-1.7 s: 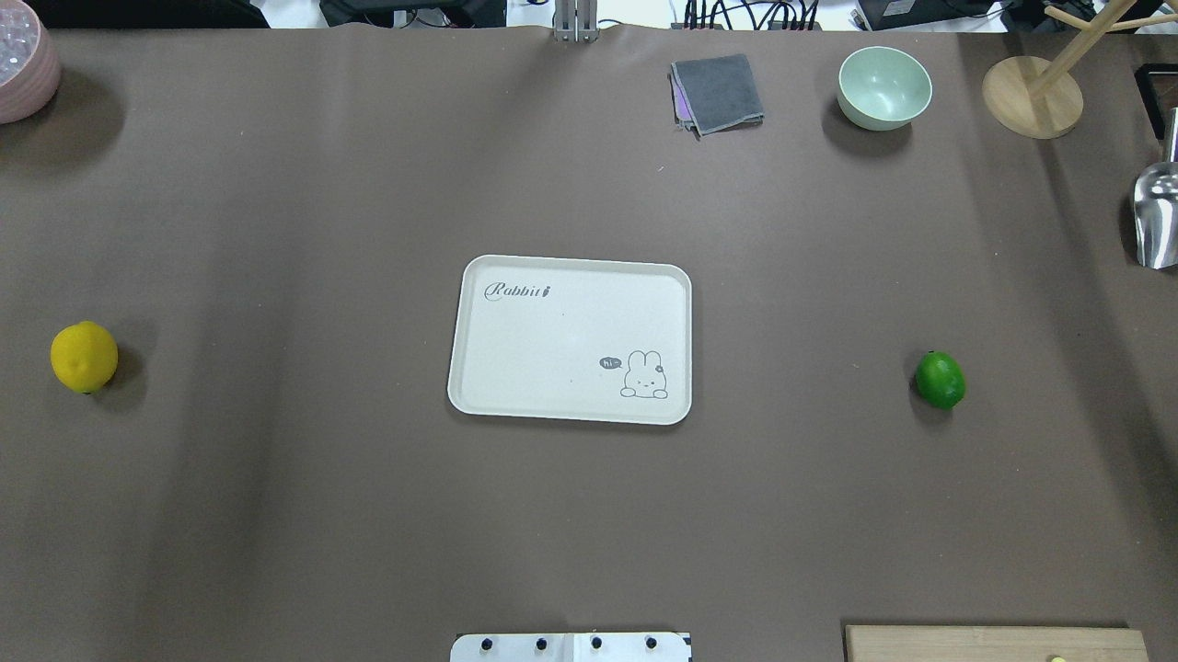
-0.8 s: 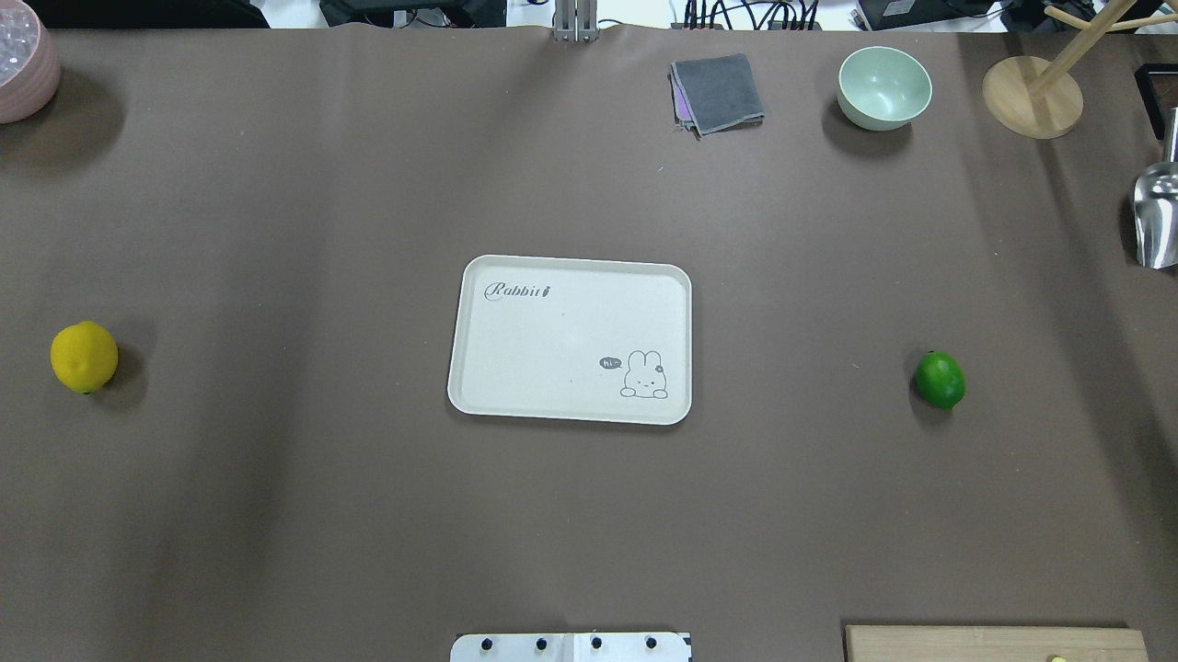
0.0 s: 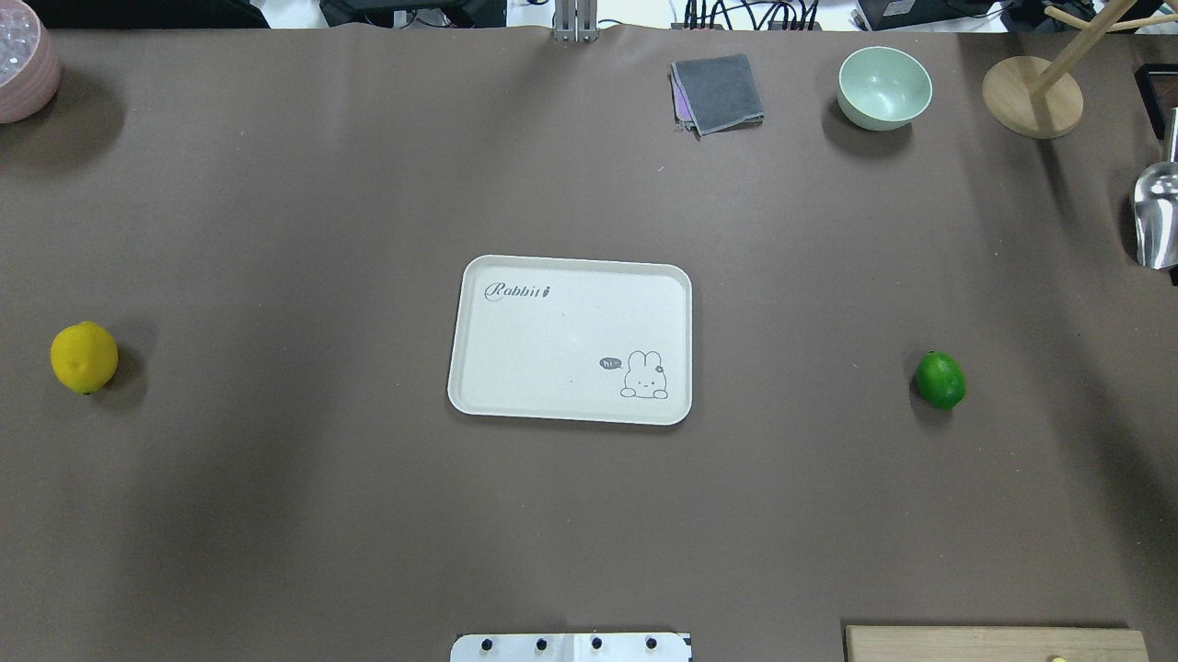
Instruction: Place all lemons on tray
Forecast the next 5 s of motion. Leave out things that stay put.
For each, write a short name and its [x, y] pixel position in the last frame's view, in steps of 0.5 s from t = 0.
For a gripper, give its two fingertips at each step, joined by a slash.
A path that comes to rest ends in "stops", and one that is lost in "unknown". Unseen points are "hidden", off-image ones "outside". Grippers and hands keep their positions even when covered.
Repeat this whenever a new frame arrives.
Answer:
yellow lemon: [85, 357] [85, 357] [85, 357] [85, 357] [85, 357] [85, 357] [85, 357] [86, 359] [77, 328] [67, 296] [133, 221]
green lemon: [939, 379] [939, 379] [939, 379] [939, 379] [939, 379] [939, 379] [939, 379] [941, 377] [901, 365] [861, 354] [791, 356]
robot's left gripper: outside outside outside outside/[37, 341] [13, 359]/[87, 352] [40, 349]/[111, 342] [46, 349]/[114, 344] [61, 353]/[110, 347] [61, 351]/[110, 343] [32, 299]/[86, 294] [100, 213]/[157, 208]
robot's right gripper: [1176, 280]/outside [1052, 290]/[1126, 301] [986, 327]/[1054, 334] [941, 367]/[1008, 369] [918, 387]/[985, 387] [908, 392]/[971, 390] [915, 395]/[958, 393] [919, 390]/[956, 389] [909, 375]/[947, 375] [845, 362]/[883, 363] [763, 367]/[802, 370]

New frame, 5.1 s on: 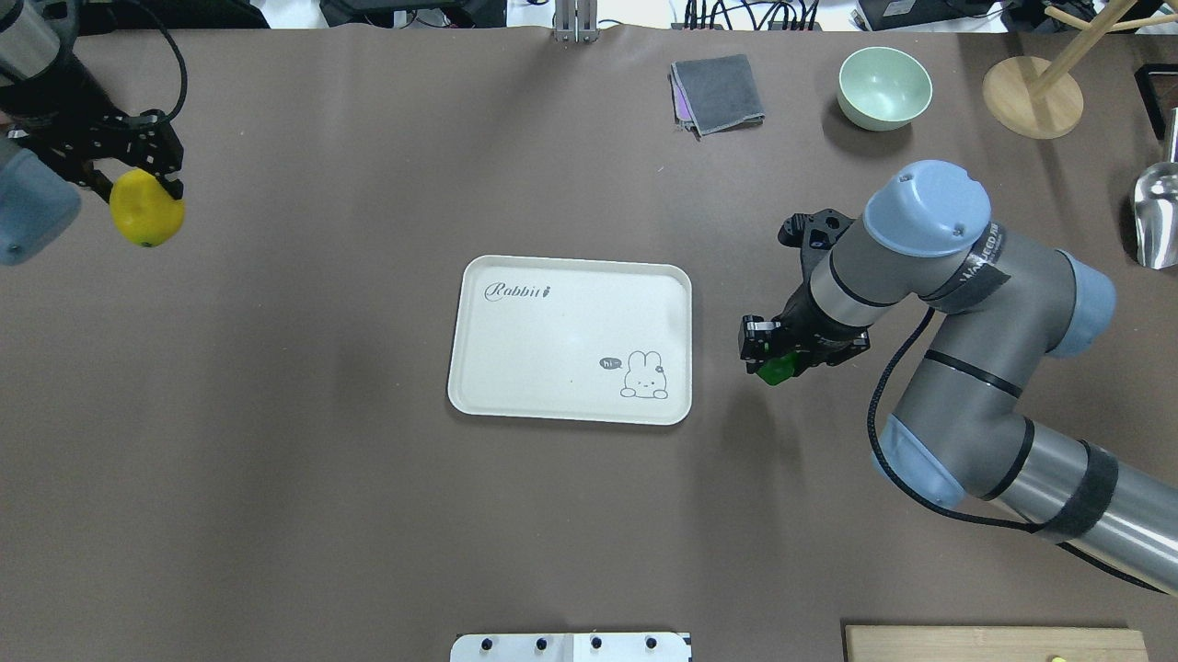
yellow lemon: [147, 206] [285, 241] [407, 293] [477, 352] [495, 374] [497, 384] [497, 391] stops
green lemon: [777, 357] [728, 333] [687, 313] [666, 315] [655, 324] [652, 335] [652, 348] stops
robot's left gripper: [116, 204]/[173, 198] [253, 219]/[309, 209] [381, 287]/[435, 277] [451, 347]/[503, 335] [469, 367]/[518, 355] [467, 380]/[514, 369] [462, 389]/[509, 379] [453, 381]/[517, 367] [422, 341]/[494, 323] [291, 293]/[370, 280] [86, 270]/[170, 267]
robot's right gripper: [753, 367]/[792, 369] [697, 349]/[736, 353] [665, 321]/[703, 326] [646, 325]/[684, 330] [634, 334]/[676, 338] [628, 316]/[694, 322] [687, 247]/[754, 256] [761, 217]/[827, 228] [859, 194]/[924, 209] [967, 204]/[1033, 215] [1087, 251]/[1153, 256]

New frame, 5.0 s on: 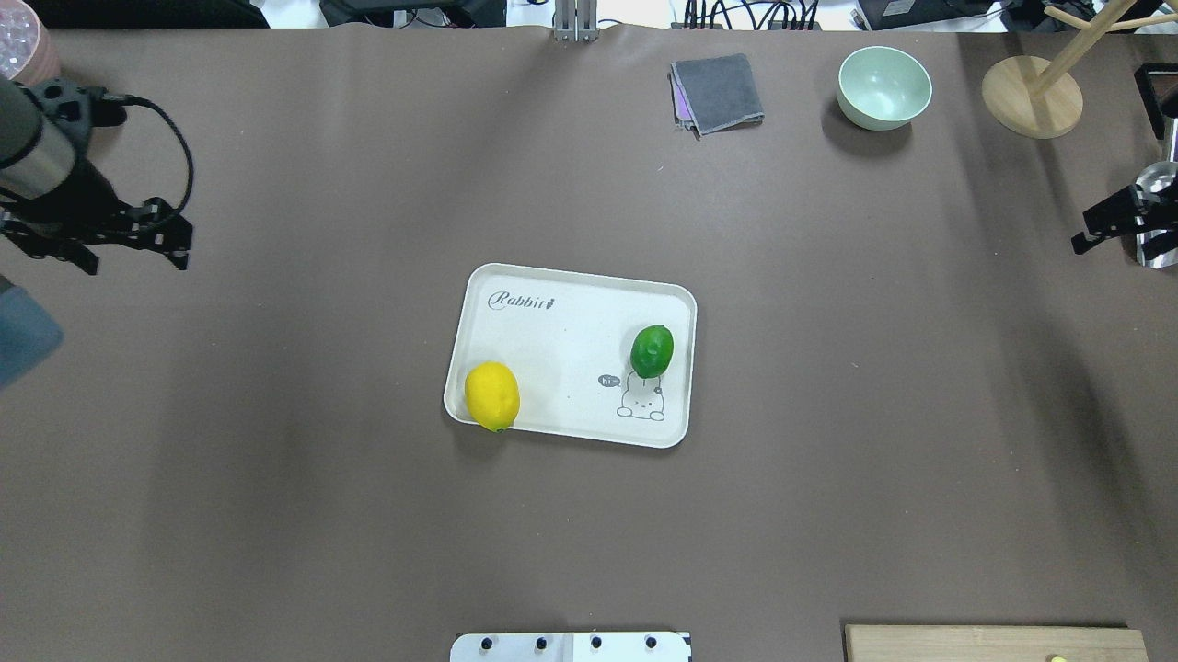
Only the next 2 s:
robot's left gripper: [104, 271]/[187, 267] outside/[13, 290] outside outside outside
robot's right gripper: [1077, 247]/[1142, 252] outside outside outside outside

